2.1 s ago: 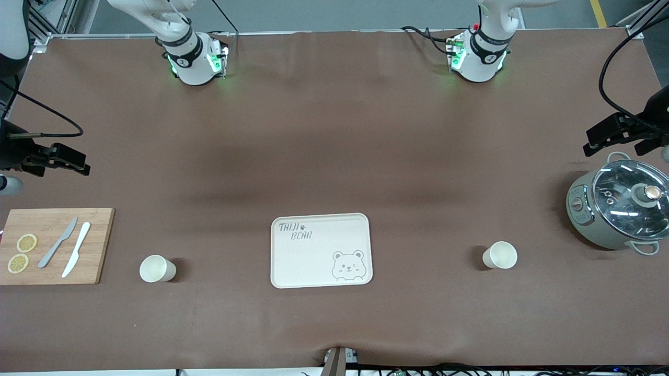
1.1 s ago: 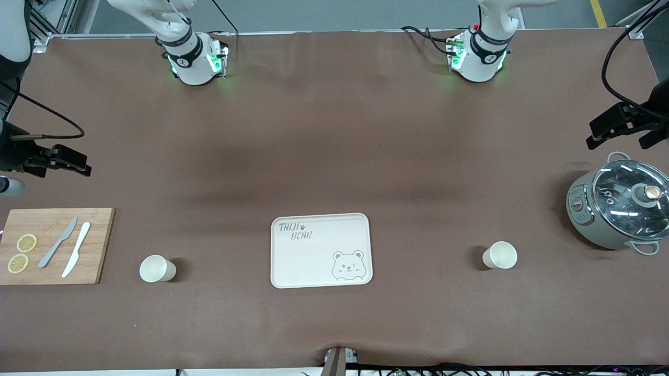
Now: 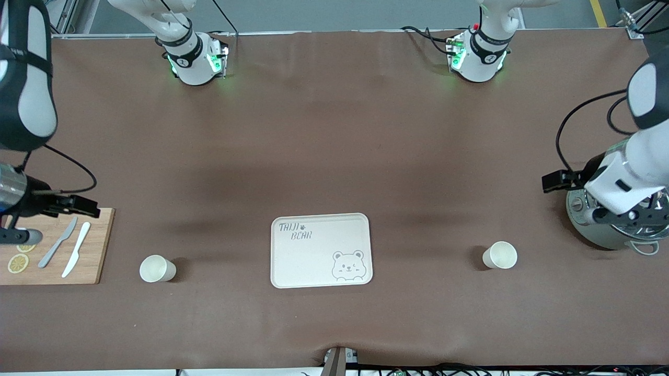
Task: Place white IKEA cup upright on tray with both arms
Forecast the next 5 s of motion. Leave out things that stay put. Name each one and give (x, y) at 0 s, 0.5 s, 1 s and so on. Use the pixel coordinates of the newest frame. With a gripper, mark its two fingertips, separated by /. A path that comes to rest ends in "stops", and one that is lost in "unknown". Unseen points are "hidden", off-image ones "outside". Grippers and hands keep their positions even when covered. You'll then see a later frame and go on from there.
white cup: (158, 268) (158, 268) (158, 268) (158, 268) (158, 268) (158, 268) (158, 268) (156, 269) (155, 270) (158, 268) (184, 263)
white cup: (500, 255) (500, 255) (500, 255) (500, 255) (501, 255) (502, 255) (503, 255) (490, 253) (478, 251) (434, 241) (393, 232)
robot's left gripper: (546, 189)/(588, 189) (532, 217)/(571, 218) (518, 238)/(553, 240) (510, 253)/(541, 255) (504, 255)/(534, 256) (509, 256)/(524, 257) (515, 257)/(517, 257) (515, 261)/(516, 261) (491, 253)/(492, 254) (446, 244)/(447, 244) (404, 231)/(406, 231)
robot's right gripper: (61, 213)/(98, 214) (86, 245)/(120, 246) (105, 259)/(136, 260) (114, 267)/(143, 268) (118, 268)/(147, 269) (124, 268)/(152, 269) (125, 268)/(154, 269) (140, 269)/(154, 269) (148, 270)/(149, 270) (150, 267)/(151, 267) (173, 259)/(174, 259)

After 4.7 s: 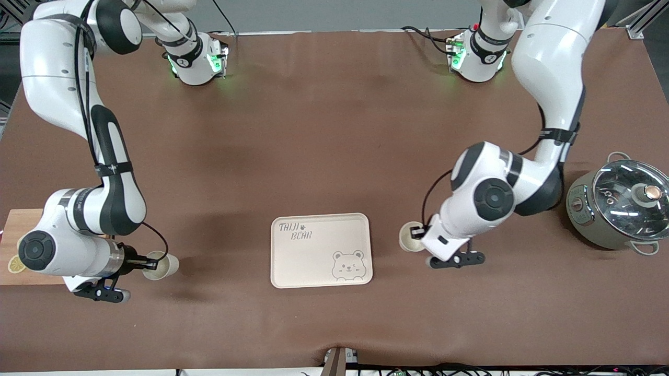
white cup: (161, 265) (205, 262) (247, 258) (263, 257) (273, 257) (282, 255) stops
white cup: (413, 236) (378, 228) (360, 227) stops
robot's left gripper: (423, 237)/(425, 237) (386, 227)/(387, 226) (366, 223)/(367, 223) (366, 226)/(367, 225) (360, 228)/(373, 223) (357, 232)/(383, 221) (365, 226)/(392, 215) (408, 222)/(442, 214) (485, 213)/(525, 213) (554, 185)/(599, 186) (599, 157)/(648, 157)
robot's right gripper: (154, 263)/(156, 263) (199, 255)/(200, 256) (244, 251)/(245, 252) (258, 252)/(259, 252) (271, 250)/(272, 251) (280, 250)/(281, 251) (277, 249)/(283, 253) (257, 237)/(280, 253) (211, 239)/(238, 252) (131, 235)/(166, 239) (66, 233)/(105, 231)

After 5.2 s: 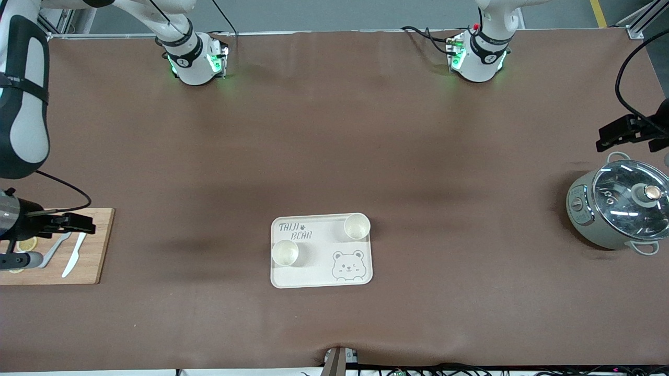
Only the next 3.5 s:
robot's right gripper: (53, 234)/(92, 230) (12, 240)/(59, 231) outside outside/(30, 189) (16, 180)/(64, 184) (42, 186)/(85, 190) (53, 170)/(94, 175) (54, 171)/(94, 175)

